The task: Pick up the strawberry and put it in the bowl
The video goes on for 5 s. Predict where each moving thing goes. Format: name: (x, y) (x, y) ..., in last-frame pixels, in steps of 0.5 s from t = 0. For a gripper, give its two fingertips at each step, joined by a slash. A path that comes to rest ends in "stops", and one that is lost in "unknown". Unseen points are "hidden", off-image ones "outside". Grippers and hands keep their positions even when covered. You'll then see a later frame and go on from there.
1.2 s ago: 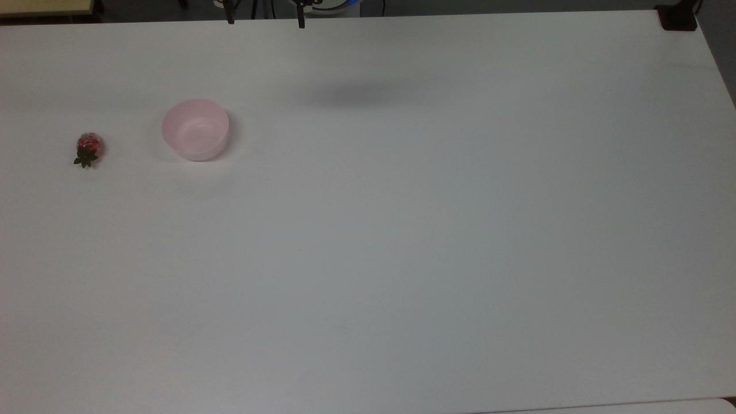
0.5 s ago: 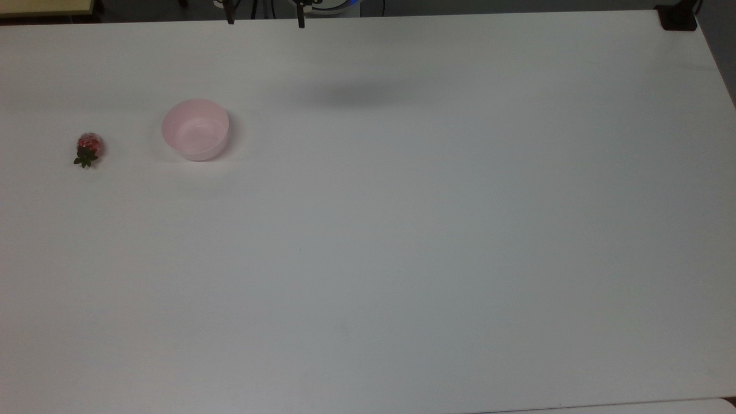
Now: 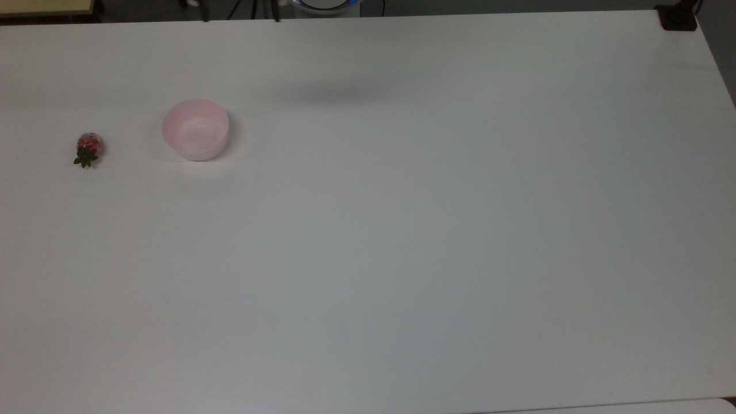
red strawberry: (89, 149) (89, 149) (89, 149) (89, 149) (98, 147) (100, 140) (106, 136) (109, 134) (109, 133) (111, 131) (118, 126)
gripper: (209, 22)/(273, 23) (80, 19)/(143, 14) (56, 100)/(112, 103) (61, 136)/(114, 139) (85, 159)/(114, 162) (90, 160)/(101, 161) (59, 144)/(108, 150) (80, 136)/(126, 146) (99, 130)/(134, 138) (107, 131)/(126, 135) (115, 126)/(134, 129)

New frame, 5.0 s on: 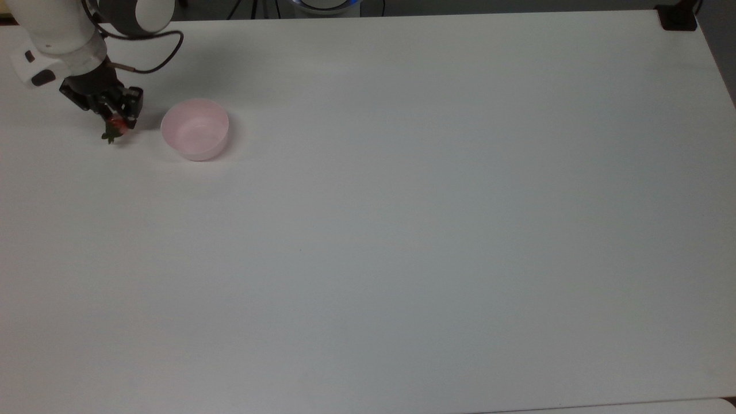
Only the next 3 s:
red strawberry: (114, 128) (168, 110) (183, 127) (208, 132) (216, 125) stops
gripper: (112, 128)/(131, 131) (164, 110)/(185, 110) (181, 126)/(201, 126) (163, 114)/(211, 119) (179, 10)/(236, 17) (175, 2)/(238, 5) (167, 15)/(229, 25)

